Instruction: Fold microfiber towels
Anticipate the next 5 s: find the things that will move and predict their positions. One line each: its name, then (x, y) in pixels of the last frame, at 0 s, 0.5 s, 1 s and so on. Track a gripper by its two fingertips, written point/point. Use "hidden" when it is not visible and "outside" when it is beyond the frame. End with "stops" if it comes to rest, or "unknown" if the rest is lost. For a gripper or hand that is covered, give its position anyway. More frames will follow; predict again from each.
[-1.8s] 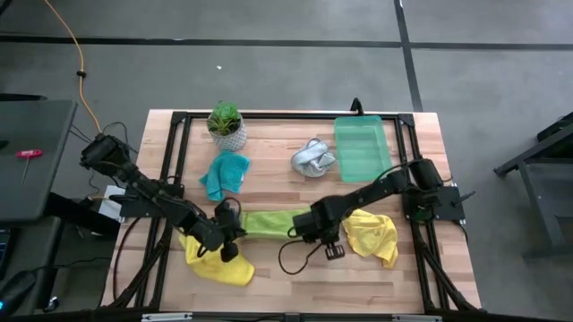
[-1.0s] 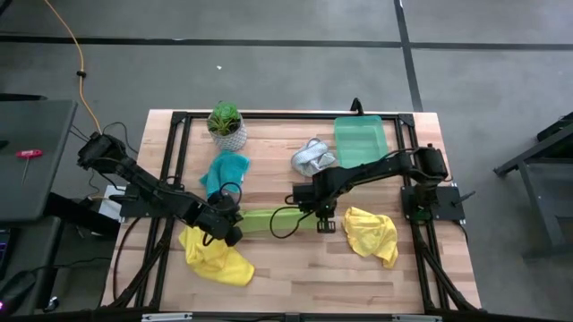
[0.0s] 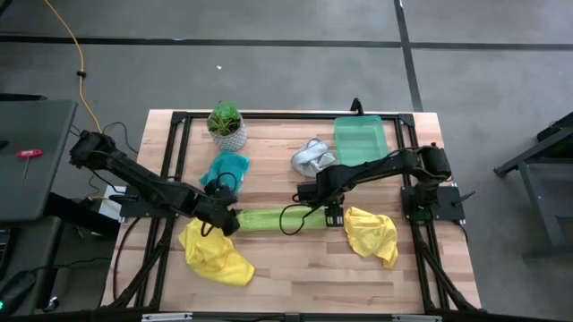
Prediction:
lime green towel: (281, 219) (282, 218) (283, 217) (284, 217) (284, 216) (285, 216) (285, 216) (289, 215) (298, 214) (300, 214) (290, 216)
robot's left gripper: (238, 202)/(241, 210) (250, 213)/(251, 218) (254, 215)/(254, 215) (254, 209)/(254, 209) (256, 209)/(256, 209) (256, 209)/(256, 209) (255, 209)/(255, 209) (259, 210)/(259, 210) (259, 209)/(259, 209) (264, 224)/(264, 224) (266, 223)/(266, 223)
robot's right gripper: (334, 212)/(333, 201) (328, 217)/(329, 211) (320, 214)/(320, 214) (327, 209)/(327, 209) (335, 213)/(340, 209) (322, 217)/(333, 213) (319, 216)/(330, 214) (338, 211)/(339, 211) (349, 202)/(349, 202) (320, 207)/(320, 207) (287, 214)/(287, 214)

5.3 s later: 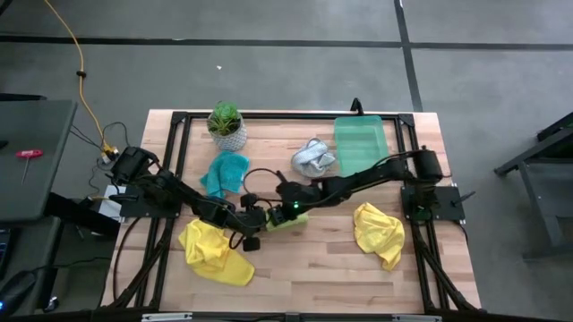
lime green towel: (286, 216) (286, 216) (286, 216) (285, 216) (284, 216) (283, 216) (280, 214) (278, 214) (278, 214) (280, 214) (298, 196)
robot's left gripper: (266, 223)/(266, 223) (266, 223)/(266, 223) (255, 213)/(255, 213) (273, 211)/(273, 211) (283, 218)/(283, 218) (269, 218)/(269, 218) (262, 210)/(262, 210) (252, 212)/(252, 212) (251, 220)/(251, 220) (264, 225)/(264, 225) (264, 225)/(264, 225)
robot's right gripper: (270, 220)/(270, 220) (269, 220)/(271, 220) (280, 209)/(286, 201) (304, 210)/(305, 209) (298, 214)/(298, 214) (302, 216)/(302, 216) (303, 209)/(303, 209) (304, 204)/(308, 201) (292, 215)/(302, 210) (289, 217)/(299, 212) (295, 215)/(297, 214)

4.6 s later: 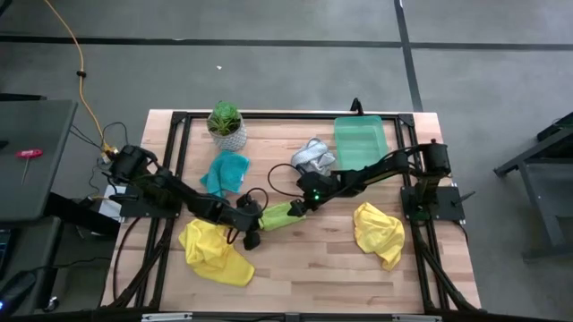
lime green towel: (280, 215) (303, 191) (325, 167) (344, 146) (347, 140) (351, 134) (341, 126) (327, 118) (333, 125) (316, 123) (327, 127)
robot's left gripper: (264, 225)/(264, 225) (262, 225)/(262, 225) (251, 195)/(251, 195) (250, 183)/(250, 183) stops
robot's right gripper: (289, 218)/(299, 213) (296, 217)/(297, 217) (320, 181)/(320, 181) (364, 146)/(364, 146) (370, 137)/(370, 137) (364, 134)/(364, 134) (361, 129)/(361, 129) (337, 110)/(337, 110) (342, 126)/(342, 126) (325, 120)/(325, 120) (338, 127)/(338, 127)

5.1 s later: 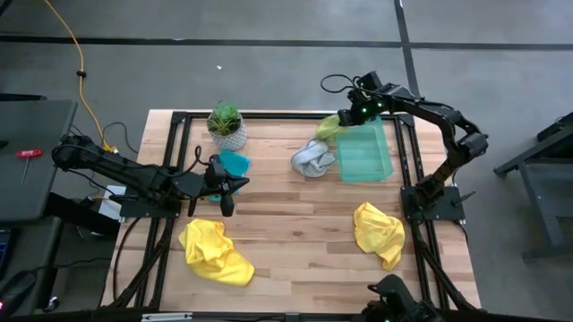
lime green towel: (330, 128) (323, 129) (322, 125) (338, 125) (351, 123) (362, 123) (368, 125) (371, 129) (373, 131) (375, 133) (376, 135)
teal plastic tray: (363, 148) (363, 148) (363, 148) (364, 149) (370, 150) (374, 151) stops
robot's right gripper: (340, 126)/(340, 126) (326, 128)/(326, 128) (331, 122)/(331, 122) (348, 123)/(348, 123) (366, 125)/(366, 125) (380, 129)/(380, 129) (382, 129)/(382, 129) (384, 131)/(384, 131) (386, 135)/(386, 135) (388, 136)/(388, 136) (385, 136)/(392, 136)

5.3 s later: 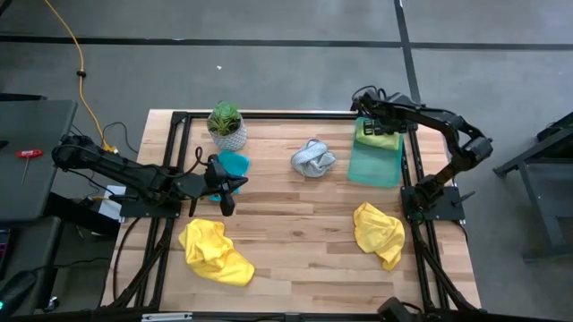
yellow towel: (379, 233) (379, 233) (379, 233) (379, 233) (379, 233) (379, 233) (362, 229) (322, 218) (294, 201) (292, 192) (300, 211)
robot's left gripper: (248, 180)/(248, 180) (248, 180)/(248, 180) (248, 179)/(248, 179) (248, 180)/(248, 180) (248, 180)/(249, 183) (248, 180)/(249, 183) (248, 180)/(249, 183) (248, 180)/(249, 183) (250, 182)/(251, 184) (258, 180)/(262, 191) (275, 191)/(276, 204)
robot's right gripper: (385, 132)/(396, 131) (365, 128)/(370, 128) (324, 151)/(324, 151) (323, 200)/(325, 198) (357, 239)/(364, 230) (354, 240)/(363, 233) (347, 240)/(349, 238) (313, 218)/(314, 218) (295, 167)/(295, 167) (301, 196)/(301, 196) (329, 248)/(329, 248)

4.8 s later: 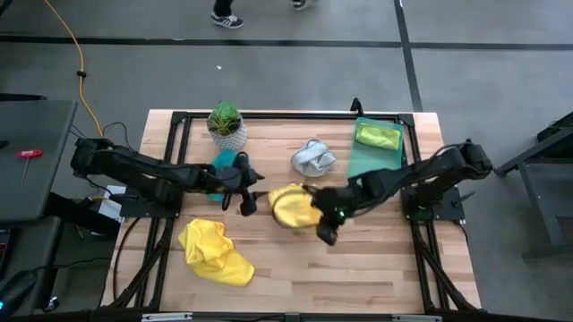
yellow towel: (296, 206) (306, 220) (306, 220) (305, 220) (305, 220) (305, 218) (304, 206) (302, 194) (300, 182) (298, 165) (285, 160)
robot's left gripper: (265, 180)/(268, 193) (285, 203)/(286, 216) (297, 187)/(300, 199) (294, 196)/(298, 204) (299, 198)/(301, 204) (301, 197)/(301, 197) (286, 165)/(286, 165) (262, 142)/(262, 142) (263, 192)/(263, 192) (257, 148)/(257, 148) (249, 133)/(249, 133)
robot's right gripper: (318, 230)/(318, 230) (334, 253)/(334, 253) (334, 253)/(334, 253) (332, 251)/(332, 251) (332, 251)/(332, 251) (335, 251)/(335, 251) (336, 211)/(336, 211) (342, 162)/(342, 162) (346, 192)/(346, 192) (347, 159)/(347, 159) (350, 144)/(350, 144)

